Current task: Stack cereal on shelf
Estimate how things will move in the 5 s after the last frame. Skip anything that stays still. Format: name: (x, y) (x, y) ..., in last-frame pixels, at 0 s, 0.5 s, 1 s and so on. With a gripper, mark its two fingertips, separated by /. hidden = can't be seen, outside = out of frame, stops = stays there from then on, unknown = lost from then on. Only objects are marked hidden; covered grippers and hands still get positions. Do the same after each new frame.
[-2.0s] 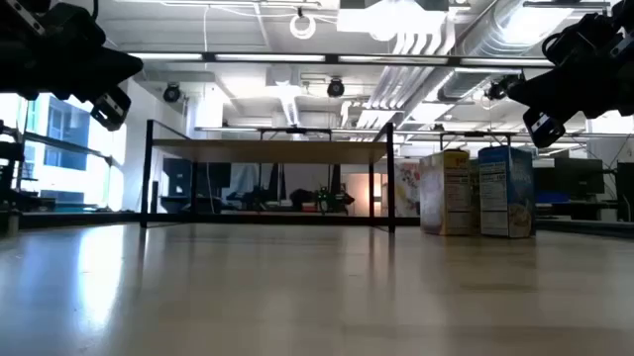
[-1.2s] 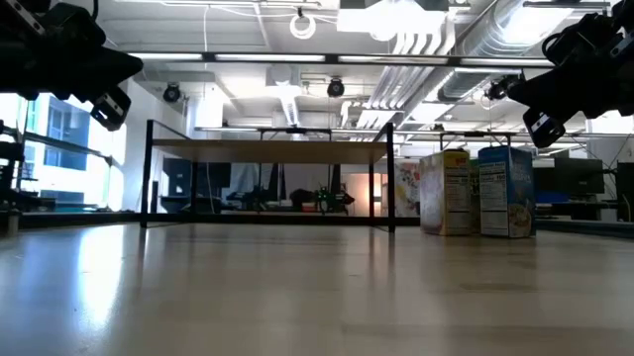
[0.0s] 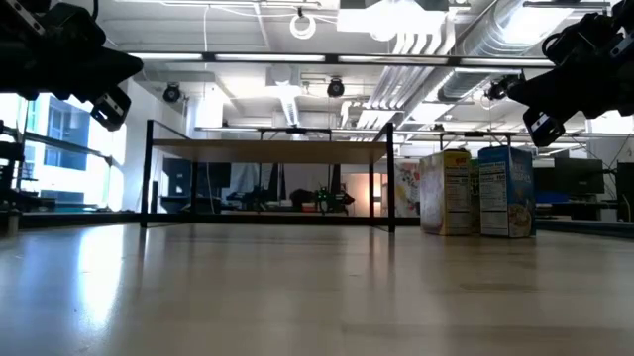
green Apple Jacks cereal box: (474, 195) (474, 195) (474, 195) (474, 195) (474, 195) (474, 195) (474, 195) (452, 177) (415, 147) (378, 117) (362, 113)
robot's right gripper: (510, 97)/(510, 97) (489, 67)/(489, 67) outside (466, 69)/(479, 76) (464, 143)/(491, 155) (470, 169)/(487, 174) (471, 187)/(482, 189) (476, 137)/(481, 138) (387, 61)/(392, 66) (367, 95)/(371, 97) (366, 106)/(369, 108)

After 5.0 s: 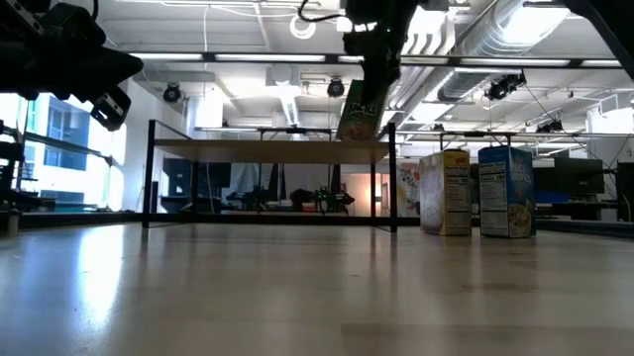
robot's right gripper: (366, 106)/(369, 108) (358, 105)/(365, 109) (361, 96)/(368, 102) (374, 67)/(382, 77) (366, 88)/(367, 89) (367, 109)/(367, 109) (363, 120)/(363, 120) (364, 121)/(364, 121) (354, 102)/(354, 102) (353, 105)/(353, 105) (344, 110)/(344, 110)

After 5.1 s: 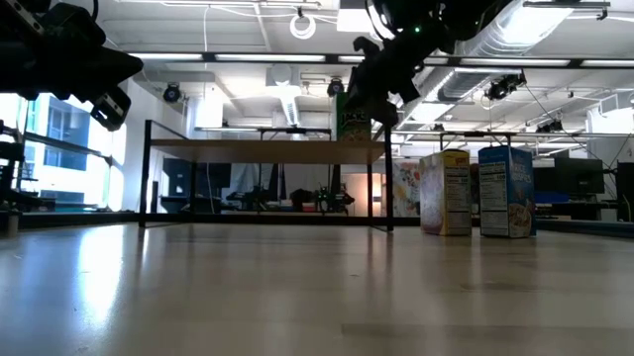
robot's right gripper: (342, 108)/(342, 108) (338, 96)/(338, 96) (332, 99)/(332, 99) (357, 97)/(357, 97) (355, 120)/(355, 120) (350, 124)/(350, 124) (344, 121)/(344, 121) (343, 98)/(343, 98) (421, 76)/(426, 83) (424, 8)/(425, 40) outside/(415, 13)

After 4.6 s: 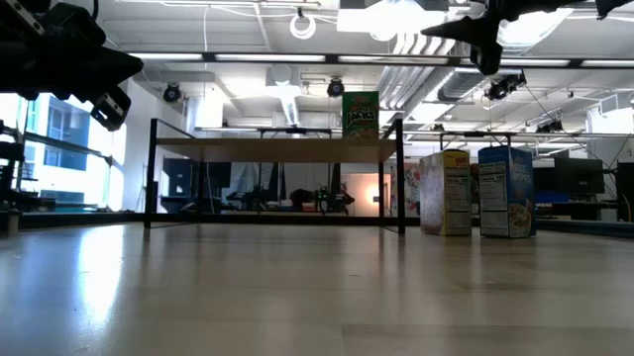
robot's left gripper: (141, 66)/(141, 65) (144, 51)/(144, 51) outside outside outside outside outside outside outside outside outside
robot's right gripper: outside/(421, 31) outside/(417, 8) outside/(415, 9) outside/(415, 6) outside/(416, 2) outside/(417, 2) outside/(416, 4) stops

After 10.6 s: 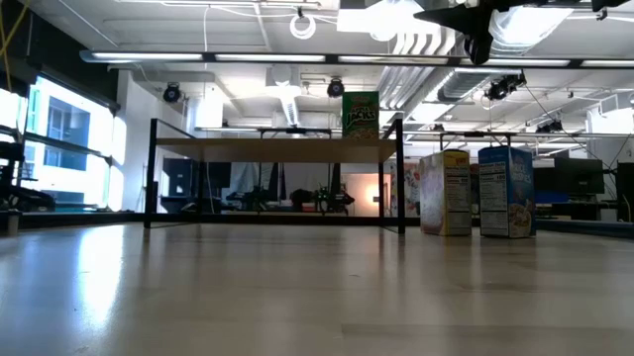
green Apple Jacks cereal box: hidden hidden (293, 23) (330, 69) (336, 92) (338, 102) stops
robot's left gripper: outside outside outside (331, 62)/(334, 59) (328, 78)/(330, 76) (338, 81)/(341, 79) (342, 74)/(346, 72) (343, 52)/(347, 51) (303, 27)/(303, 27) (307, 102)/(307, 102) (316, 116)/(316, 116)
robot's right gripper: outside/(414, 15) outside/(413, 12) outside (395, 6)/(403, 21) (378, 36)/(388, 49) (369, 45)/(380, 57) (375, 56)/(375, 56) (375, 55)/(375, 55) (394, 42)/(394, 42) stops

